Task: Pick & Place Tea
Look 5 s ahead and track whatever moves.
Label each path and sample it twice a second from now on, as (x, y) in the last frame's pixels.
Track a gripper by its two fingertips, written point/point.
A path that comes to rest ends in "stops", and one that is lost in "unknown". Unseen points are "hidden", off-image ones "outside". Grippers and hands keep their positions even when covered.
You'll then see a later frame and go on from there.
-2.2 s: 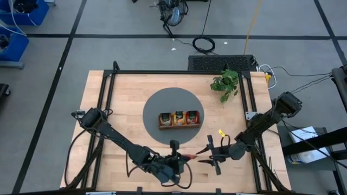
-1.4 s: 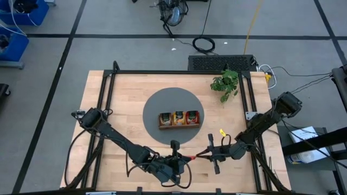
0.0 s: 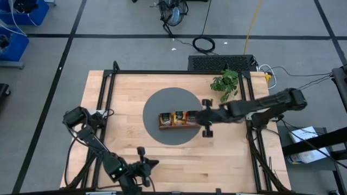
robot's left gripper: (160, 161)/(160, 162) (159, 161)/(159, 162) (159, 161)/(159, 162) (159, 161)/(159, 162) (162, 155)/(162, 156) (151, 126)/(151, 127) (148, 120)/(148, 120) (139, 120)/(139, 120) (137, 117)/(137, 117) (138, 119)/(138, 119) (138, 119)/(138, 120)
robot's right gripper: (196, 119)/(196, 119) (194, 114)/(194, 114) (196, 117)/(196, 117) (195, 121)/(196, 118) (200, 118)/(201, 113) (215, 120)/(215, 119) (222, 118)/(222, 118) (221, 124)/(221, 124) (221, 122)/(221, 122) stops

